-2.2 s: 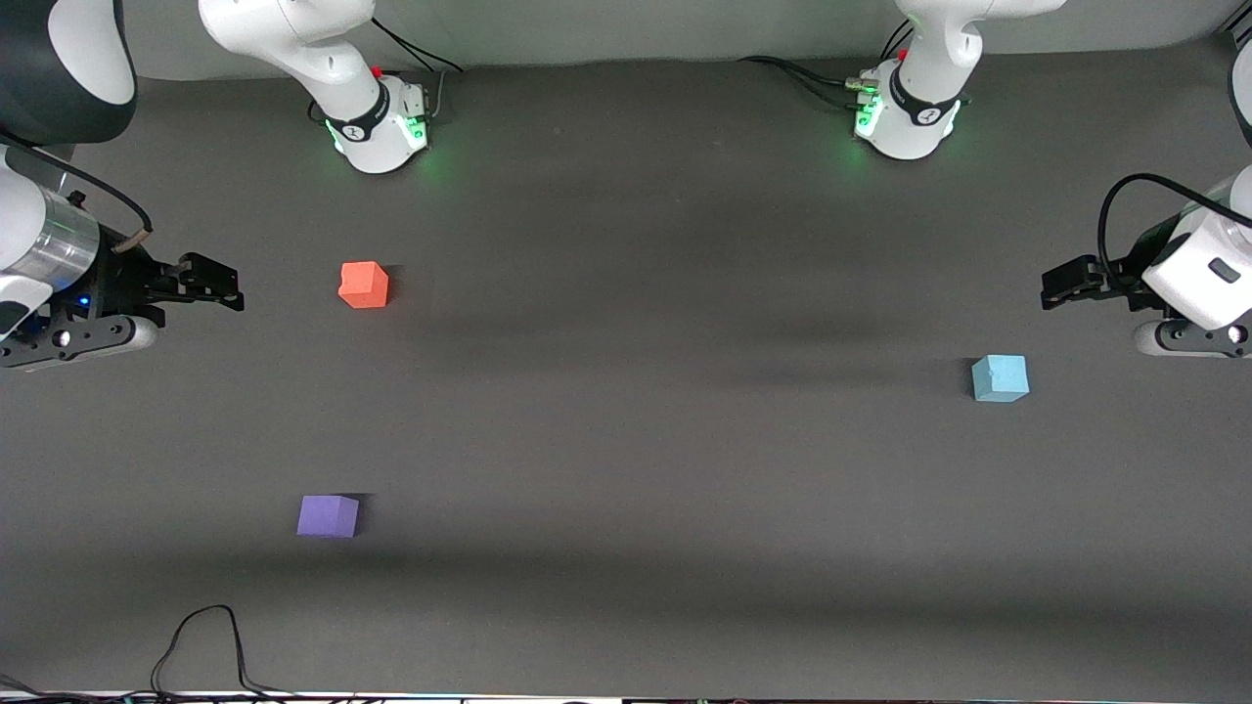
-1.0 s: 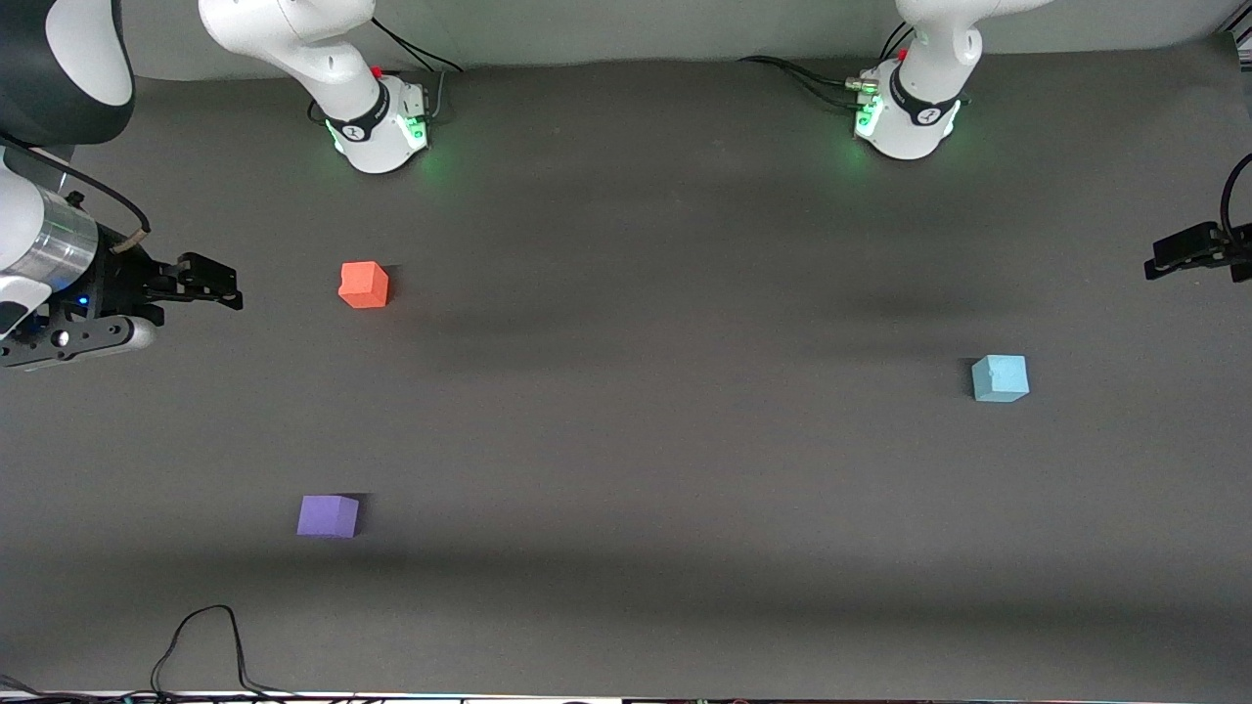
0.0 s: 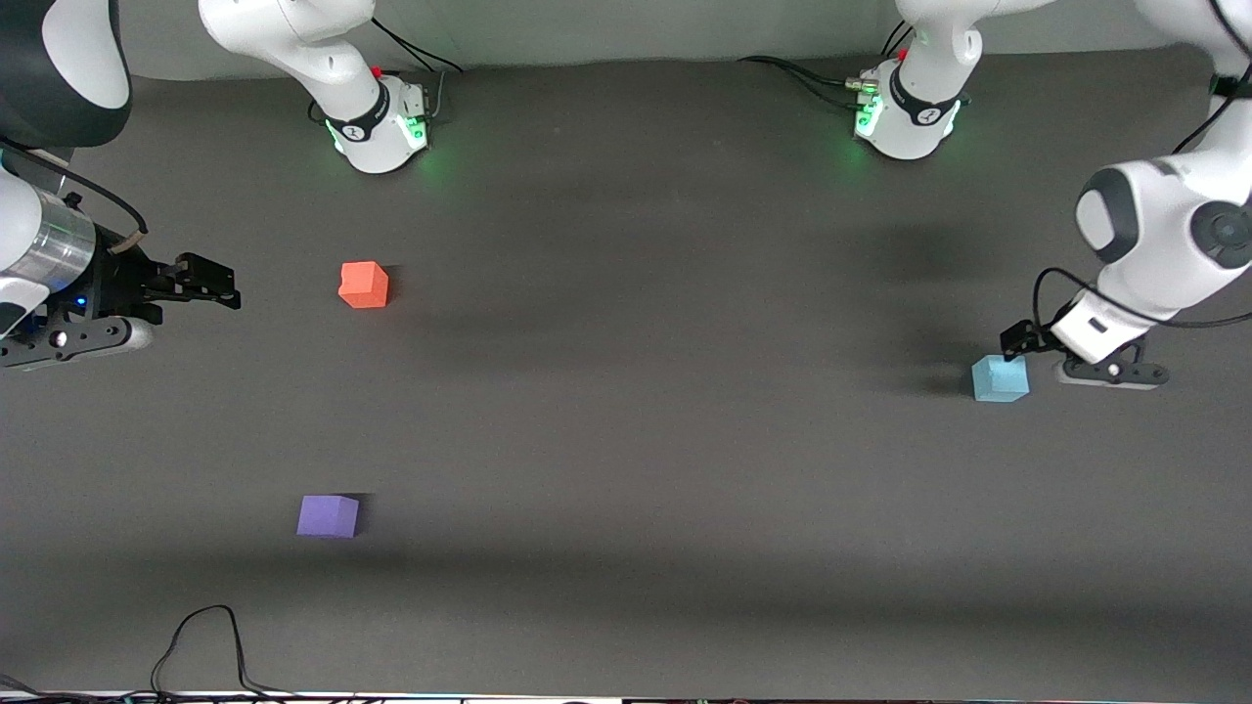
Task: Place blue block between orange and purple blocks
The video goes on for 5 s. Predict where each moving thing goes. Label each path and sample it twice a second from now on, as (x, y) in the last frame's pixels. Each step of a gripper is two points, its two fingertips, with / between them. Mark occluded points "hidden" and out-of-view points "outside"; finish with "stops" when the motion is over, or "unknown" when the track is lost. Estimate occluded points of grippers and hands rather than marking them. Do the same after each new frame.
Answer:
light blue block: (1000, 377) (1000, 377) (999, 378) (1014, 385) (951, 383) (788, 369) (641, 356) (598, 354) stops
robot's left gripper: (1009, 357)/(1068, 361) (974, 376)/(1028, 381) (978, 380)/(1020, 384) (995, 391)/(1027, 394) (973, 387)/(1009, 386) (751, 368)/(786, 361) (604, 354)/(635, 349) (580, 358)/(608, 354) (579, 370)/(631, 359) (726, 383)/(792, 370) (981, 383)/(1049, 375)
robot's right gripper: (164, 316)/(236, 302) (167, 316)/(238, 302) (168, 317)/(239, 303) (169, 318)/(240, 304) (171, 319)/(241, 305) (172, 319)/(242, 305) (172, 319)/(243, 305) (172, 319)/(243, 305) (172, 320)/(242, 306) (205, 318)/(272, 301) (403, 275)/(474, 265)

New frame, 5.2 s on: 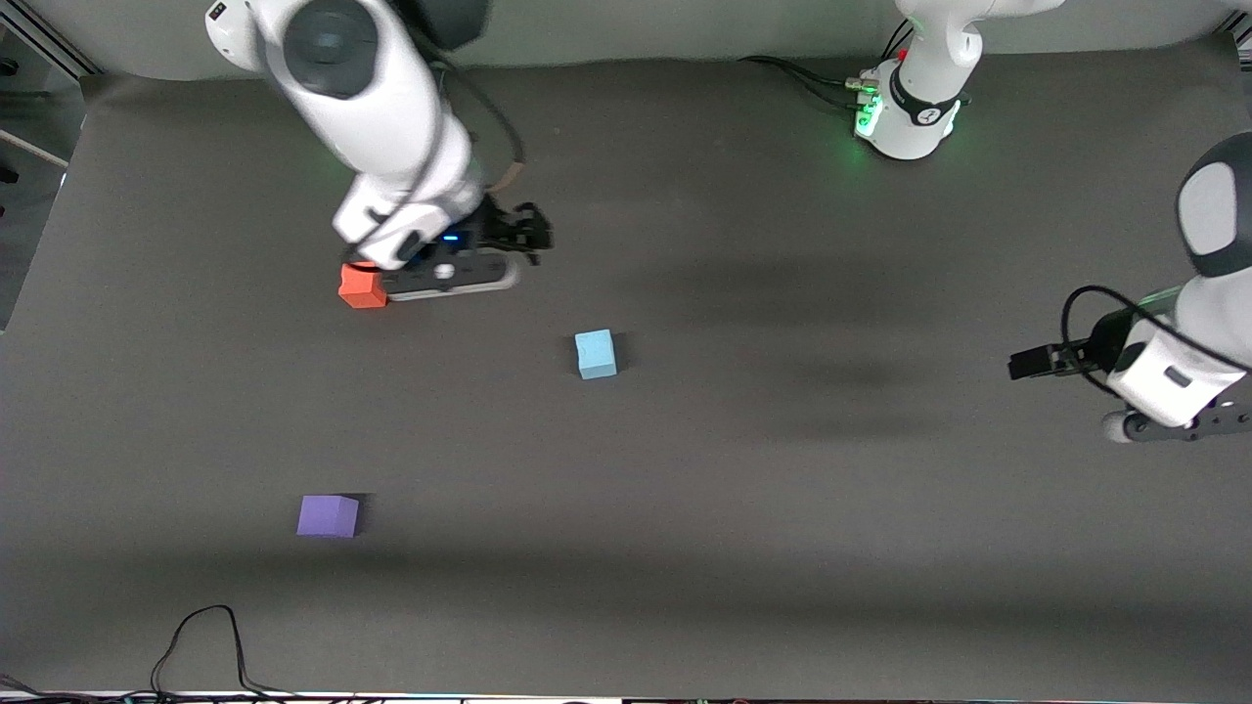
light blue block: (597, 354) (597, 354) (597, 354) (597, 354) (597, 354) (597, 355) (599, 357) (600, 359) (582, 360) (544, 360) (493, 360)
robot's left gripper: (1015, 371)/(1084, 364) (1061, 333)/(1137, 329) (1068, 302)/(1148, 300) (1057, 299)/(1138, 299) stops
robot's right gripper: (460, 267)/(532, 259) (537, 316)/(601, 309) (566, 329)/(624, 322) (579, 344)/(629, 335) (578, 350)/(628, 340) (574, 356)/(623, 345) (572, 359)/(621, 344) (567, 366)/(614, 347) (573, 367)/(618, 350) (587, 366)/(615, 355) (474, 355)/(512, 346)

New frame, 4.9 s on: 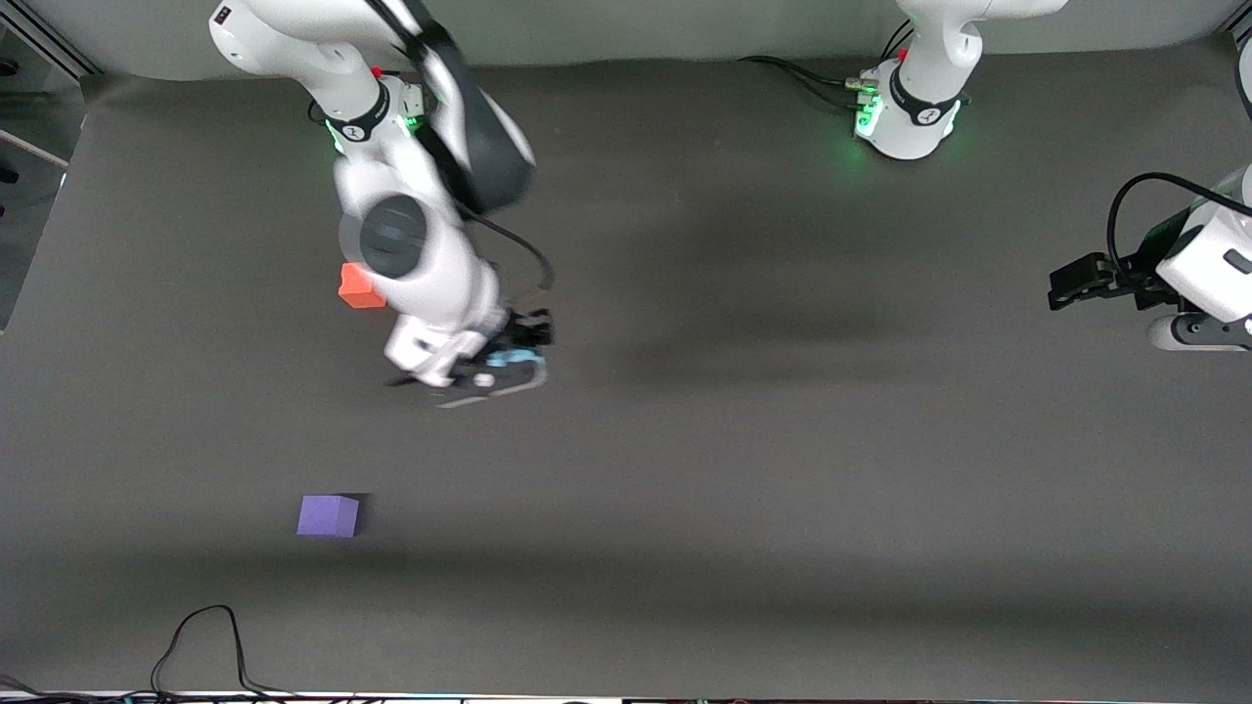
light blue block: (513, 360) (420, 357) (278, 361) (256, 368) (302, 379) (336, 386) (356, 391) stops
robot's right gripper: (499, 359)/(535, 350) (405, 348)/(446, 340) (248, 364)/(287, 356) (231, 360)/(268, 353) (290, 382)/(323, 377) (324, 387)/(355, 384) (345, 393)/(373, 390) (342, 394)/(374, 389) (333, 394)/(379, 388) (333, 399)/(380, 391) (261, 395)/(314, 382)

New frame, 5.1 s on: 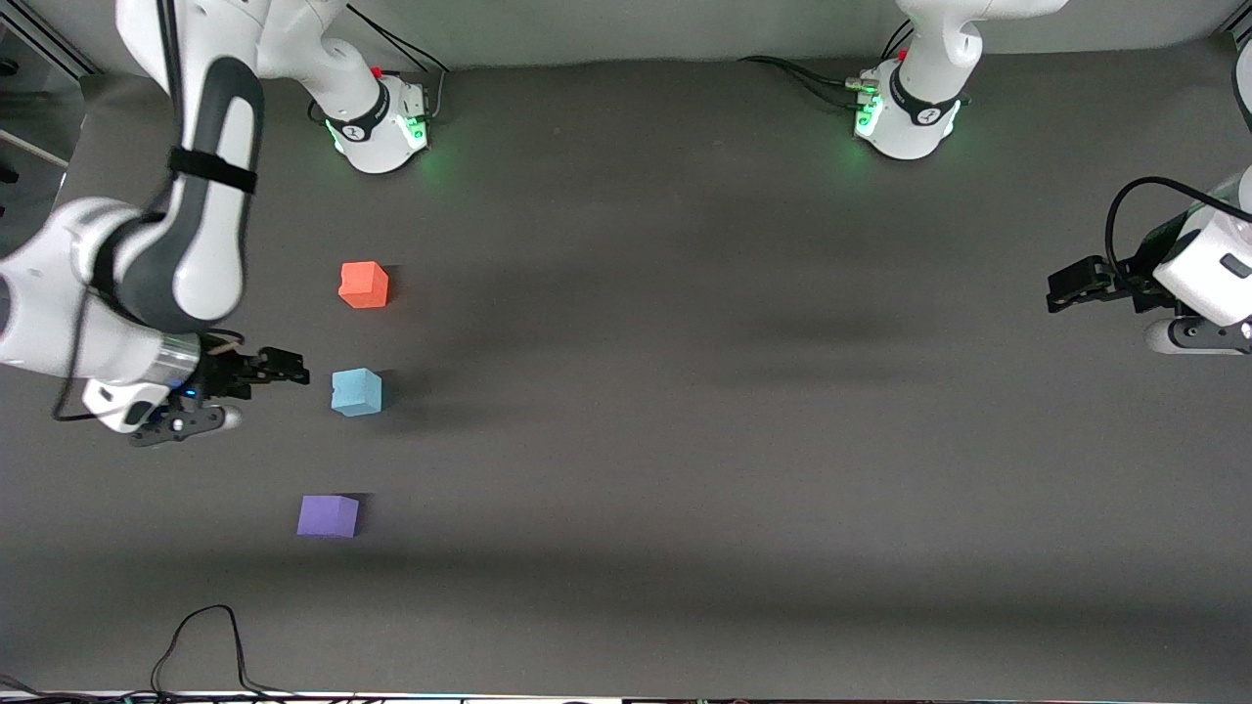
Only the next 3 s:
robot's right gripper: (252, 391)/(306, 378) (240, 382)/(299, 363) (220, 378)/(283, 359) (217, 374)/(280, 355) (214, 360)/(277, 341) (213, 347)/(276, 332) (214, 329)/(277, 315)

